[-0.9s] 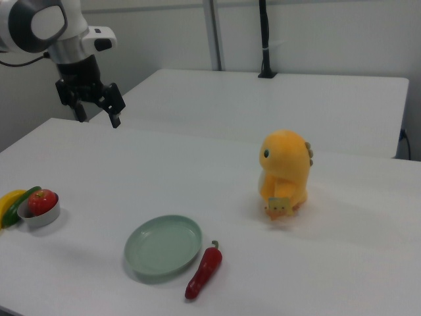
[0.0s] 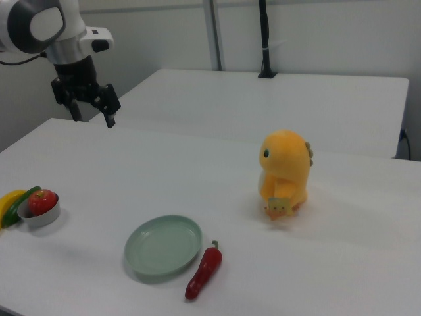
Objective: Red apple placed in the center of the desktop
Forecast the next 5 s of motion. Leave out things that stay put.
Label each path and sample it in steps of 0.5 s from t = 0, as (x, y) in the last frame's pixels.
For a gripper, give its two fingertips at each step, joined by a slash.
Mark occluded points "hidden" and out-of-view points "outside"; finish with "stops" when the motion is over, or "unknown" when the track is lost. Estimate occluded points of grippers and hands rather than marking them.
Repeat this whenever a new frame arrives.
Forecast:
red apple: (42, 203) (42, 203) (42, 203) (42, 203) (42, 203) (42, 203) (42, 203) (41, 201) (40, 198) (38, 195) (35, 175)
gripper: (112, 126)/(81, 120) (72, 127)/(39, 123) (39, 138)/(6, 136) (37, 158)/(6, 155) (36, 178)/(6, 174) (42, 191)/(14, 187) (53, 194)/(24, 192) (54, 200)/(27, 199) (52, 200)/(30, 200) (49, 195)/(27, 195) (43, 173)/(20, 173)

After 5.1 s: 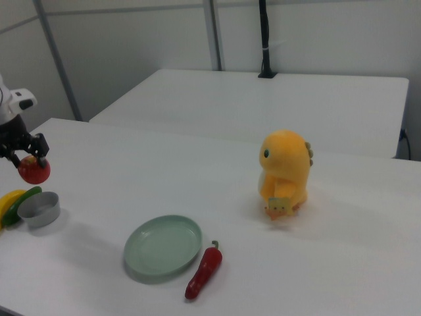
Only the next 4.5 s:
red apple: (34, 169) (65, 162) (95, 154) (114, 167) (132, 184) (136, 191) (139, 197) stops
gripper: (43, 165)/(20, 166) (63, 149)/(39, 149) (107, 146)/(81, 146) (133, 166)/(109, 165) (144, 180)/(122, 180) (148, 193)/(127, 193) (151, 191)/(124, 191) (142, 173)/(114, 170) (125, 147)/(95, 142) (115, 132)/(89, 123)

